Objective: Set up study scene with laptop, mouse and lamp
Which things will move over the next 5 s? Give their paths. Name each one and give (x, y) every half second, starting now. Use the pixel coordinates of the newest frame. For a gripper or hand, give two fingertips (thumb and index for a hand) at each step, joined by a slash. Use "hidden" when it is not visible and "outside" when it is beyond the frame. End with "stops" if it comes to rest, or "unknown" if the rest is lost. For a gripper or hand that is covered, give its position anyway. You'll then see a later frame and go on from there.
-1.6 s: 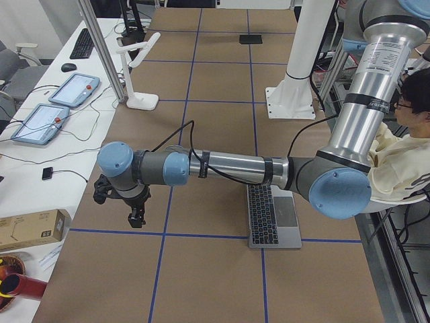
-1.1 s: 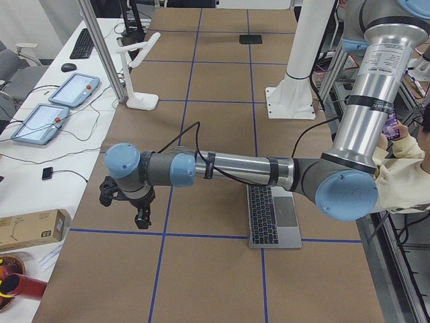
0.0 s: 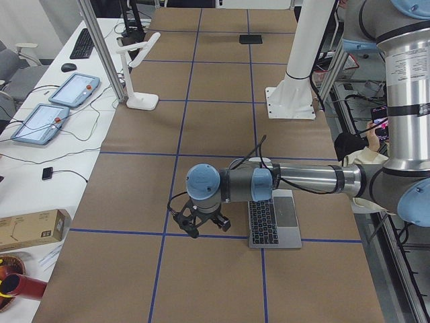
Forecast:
grey laptop: (271, 213) (271, 213) (271, 213) (271, 213) (271, 213) (271, 213) (271, 213) (265, 210) (258, 207) (251, 204) (226, 182)
human hand: (376, 128)/(371, 122) (380, 130)/(373, 124) (385, 131)/(375, 125) (388, 133)/(377, 127) (390, 135)/(379, 129) (391, 135)/(379, 129) (392, 136)/(380, 129) (392, 136)/(380, 129) (393, 136)/(380, 129) (393, 137)/(380, 129) outside
robot's left gripper: (229, 226)/(210, 210) (248, 225)/(226, 213) (254, 224)/(230, 216) (252, 214)/(228, 208) (248, 204)/(225, 199) (251, 202)/(228, 197) (254, 200)/(232, 194) (247, 194)/(239, 192) (242, 189)/(240, 188) (233, 175)/(232, 174) (211, 152)/(209, 152)

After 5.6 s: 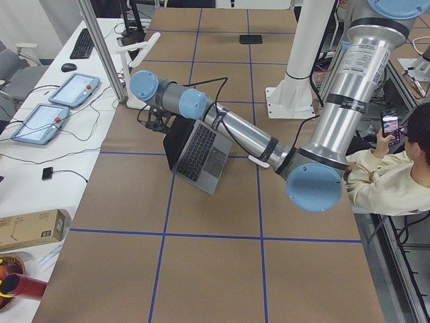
grey laptop: (196, 150) (192, 136) (189, 123) (187, 117) (185, 112) (179, 111) (174, 110) (170, 110) stops
robot's left gripper: (182, 117)/(181, 116) (177, 95)/(176, 95) (174, 88)/(173, 88) (170, 83)/(169, 82) (170, 82)/(169, 82) (162, 87)/(161, 87) (159, 87)/(158, 87) (161, 88)/(159, 87) (166, 93)/(153, 87) (170, 101)/(155, 90) (168, 120)/(155, 103)

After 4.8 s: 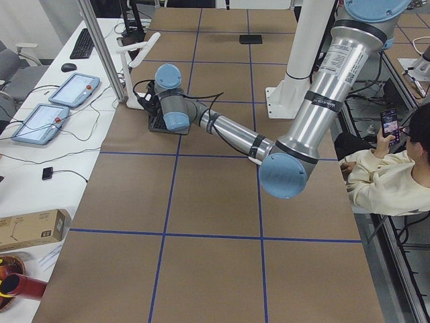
robot's left gripper: (169, 110)/(154, 96) (172, 136)/(162, 117) (182, 163)/(177, 142) (183, 165)/(178, 143) (182, 165)/(177, 143) (186, 163)/(182, 141) (193, 163)/(188, 141) stops
robot's right gripper: (229, 10)/(228, 6) (227, 15)/(228, 12) (231, 22)/(232, 19) (239, 27)/(241, 25) (244, 31)/(245, 29) (246, 34)/(247, 31) (248, 36)/(249, 33) (249, 38)/(250, 35) (250, 39)/(250, 36) stops

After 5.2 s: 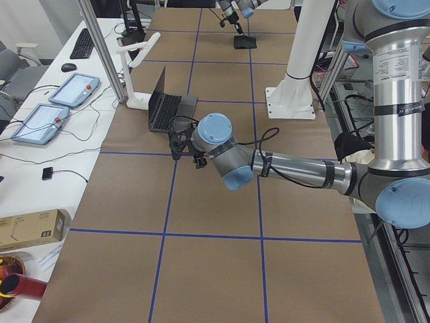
black mouse pad: (245, 42) (231, 40) (213, 36) (204, 40) (197, 46) (190, 55) (186, 53) (182, 51) (183, 67) (187, 85) (187, 85)
robot's right gripper: (245, 38)/(245, 38) (229, 36)/(229, 35) (213, 31)/(213, 31) (205, 35)/(205, 35) (200, 43)/(200, 42) (195, 52)/(195, 52) (190, 54)/(190, 54) (185, 48)/(185, 48) (182, 46)/(183, 44) (182, 47)/(185, 40) (190, 47)/(193, 39)

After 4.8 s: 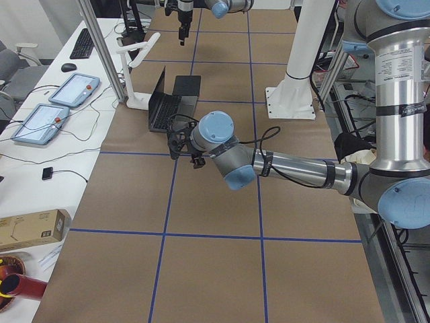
robot's left gripper: (192, 161)/(187, 138) (200, 162)/(197, 142) (214, 158)/(214, 140) (221, 161)/(225, 145) (227, 160)/(233, 145) (234, 160)/(241, 146) (239, 157)/(246, 143) (242, 161)/(250, 149) (247, 163)/(255, 151) (253, 163)/(260, 150) (255, 165)/(262, 153)
robot's right gripper: (185, 47)/(189, 39) (195, 46)/(198, 38) (205, 46)/(206, 37) (210, 47)/(208, 38) (211, 47)/(208, 38) (209, 42)/(205, 35) (206, 35)/(202, 29) stops

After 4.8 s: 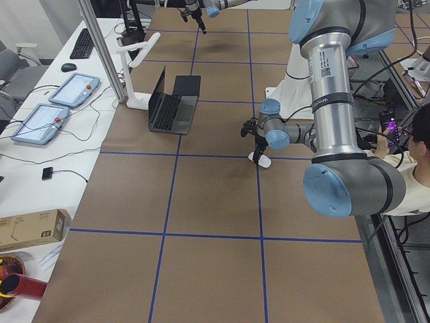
white computer mouse: (259, 159) (259, 160) (259, 161) (259, 161) (259, 160) (256, 151) (252, 138) (247, 125) (238, 111) (229, 96) (222, 85)
robot's left gripper: (255, 163)/(263, 151) (256, 168)/(263, 156) (257, 168)/(264, 156) (257, 169)/(264, 158) (258, 168)/(263, 159) (257, 162)/(262, 154) (254, 148)/(259, 140) (246, 131)/(250, 123) (240, 110)/(243, 102) (231, 99)/(233, 91) (221, 91)/(222, 83)

